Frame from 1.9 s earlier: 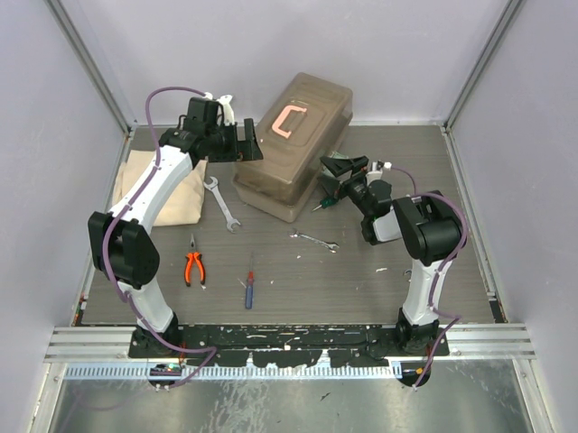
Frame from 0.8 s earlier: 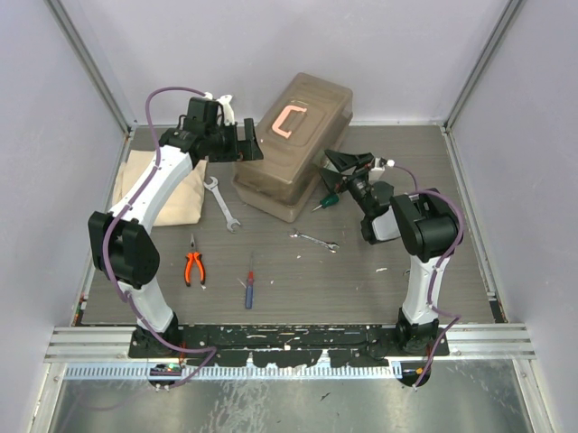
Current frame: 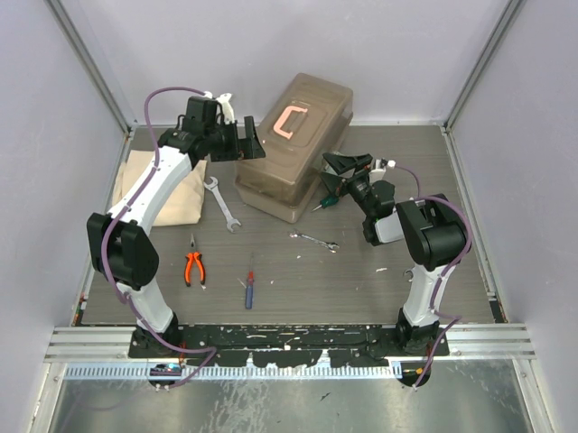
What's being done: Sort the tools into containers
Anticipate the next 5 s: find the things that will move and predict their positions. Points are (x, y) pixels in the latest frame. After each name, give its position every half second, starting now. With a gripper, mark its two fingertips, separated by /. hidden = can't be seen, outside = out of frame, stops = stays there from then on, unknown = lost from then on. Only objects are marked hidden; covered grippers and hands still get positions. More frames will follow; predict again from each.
robot's left gripper: (238, 157)/(265, 154) (237, 156)/(264, 155) (236, 157)/(264, 156) (236, 157)/(264, 155) (234, 156)/(262, 155) (229, 154)/(257, 150) (209, 155)/(232, 141) (217, 173)/(237, 156) (221, 179)/(240, 161) (228, 181)/(242, 159) (228, 179)/(238, 161)

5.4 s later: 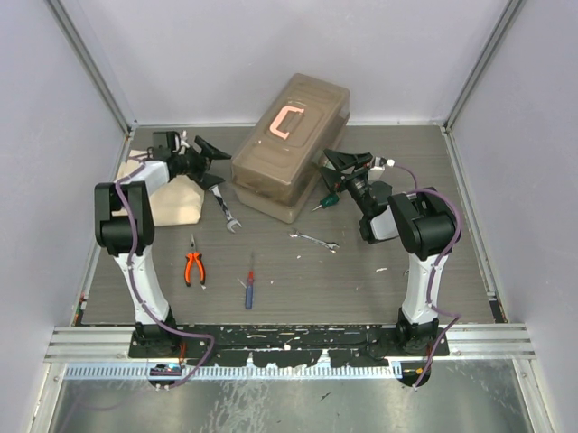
beige cantilever toolbox: (291, 147) (291, 147) (291, 147) (291, 147) (290, 147) (289, 147) (287, 145) (283, 142) (281, 140) (277, 138) (274, 137)
robot's left gripper: (224, 179)/(231, 157) (224, 171)/(226, 165) (237, 179)/(240, 173) (239, 178)/(242, 173) (239, 177)/(242, 172) (239, 176)/(242, 171) (239, 176)/(242, 171) (235, 183)/(242, 172) (202, 173)/(212, 157) (168, 156)/(188, 136) (153, 155)/(178, 137)
robot's right gripper: (324, 151)/(319, 167) (324, 151)/(319, 167) (324, 151)/(319, 166) (324, 155)/(321, 171) (323, 153)/(320, 170) (322, 151)/(318, 167) (319, 136)/(314, 152) (306, 123)/(303, 139) (299, 115)/(299, 133) (285, 100)/(291, 118) (252, 79)/(263, 95)

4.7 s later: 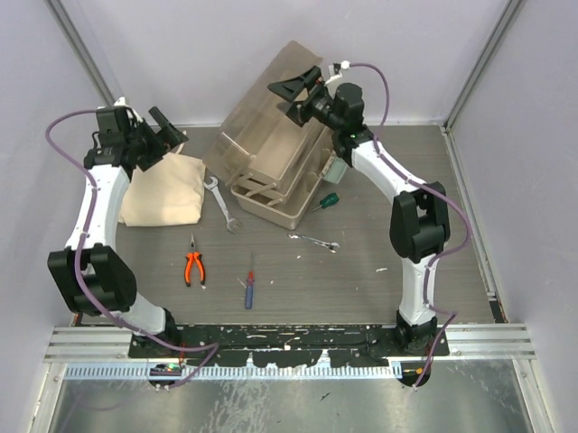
beige cantilever toolbox: (275, 137) (273, 136) (273, 136) (273, 136) (273, 136) (273, 136) (273, 136) (273, 136) (273, 136) (274, 138) (281, 149)
robot's left gripper: (163, 156)/(186, 137) (146, 151)/(172, 134) (170, 149)/(200, 140) (189, 134)/(227, 142) (193, 129)/(230, 141) (190, 127)/(226, 138) (190, 128)/(226, 139) (191, 129)/(227, 140) (191, 131)/(227, 142) (193, 132)/(228, 143) (198, 118)/(233, 127)
robot's right gripper: (268, 88)/(277, 105) (242, 74)/(255, 90) (251, 72)/(268, 84) (251, 74)/(268, 86) (259, 83)/(276, 94) (330, 82)/(349, 95) (338, 121)/(355, 130) (341, 123)/(355, 129) (344, 124)/(351, 126) (350, 125)/(353, 126) (368, 148)/(371, 149)

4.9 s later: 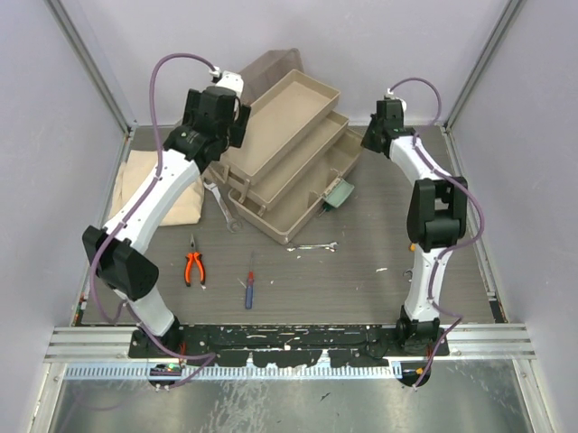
beige cantilever toolbox: (280, 147) (283, 160) (283, 165) (283, 165) (283, 165) (283, 165) (285, 163) (292, 159) (297, 157) stops
green stubby screwdriver: (330, 206) hidden (349, 224) stops
robot's left gripper: (195, 121)/(231, 130) (209, 123)/(244, 130) (167, 155)/(203, 148) (161, 206)/(192, 194) (171, 216)/(198, 202) (180, 214)/(203, 202) (184, 203)/(206, 191) (196, 183)/(219, 173) (194, 177)/(220, 166) (172, 171)/(202, 157) (172, 172)/(204, 162)
robot's right gripper: (365, 143)/(368, 144) (376, 169)/(379, 171) (375, 160)/(386, 164) (364, 142)/(377, 144) (356, 149)/(369, 150) (354, 150)/(367, 151) (359, 159)/(366, 159) (370, 169)/(376, 171) (379, 162)/(401, 171) (382, 191)/(402, 205) (363, 225)/(375, 240)

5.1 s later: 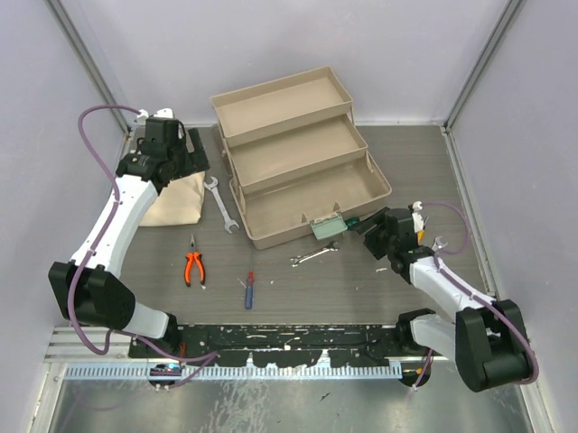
green stubby screwdriver: (350, 225) (350, 225) (350, 225) (350, 225) (363, 214) (375, 194) (352, 146) (327, 98) (320, 96) stops
robot's right gripper: (355, 225)/(365, 241) (351, 220)/(359, 236) (351, 220)/(356, 231) (352, 220)/(358, 228) (373, 215)/(380, 223) (380, 185)/(389, 192) (354, 129)/(363, 136) (330, 91)/(338, 97) (322, 85)/(330, 92) (319, 87)/(331, 96) (347, 108)/(365, 117)

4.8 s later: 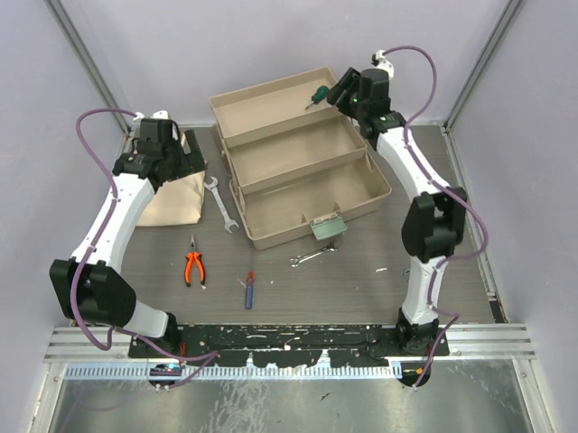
orange-handled screwdriver: hidden hidden (419, 235) (419, 235) (419, 235) (419, 230) (407, 199) (367, 132) (326, 106) (284, 93) (285, 100)
robot's right gripper: (328, 93)/(343, 102) (384, 158)/(409, 174) (416, 222)/(436, 241) (413, 229)/(428, 241) (412, 238)/(420, 244) (412, 238)/(416, 241) (425, 211)/(429, 214) (375, 142)/(379, 144) (305, 94)/(310, 95) (278, 100)/(282, 103) (278, 101)/(285, 104)

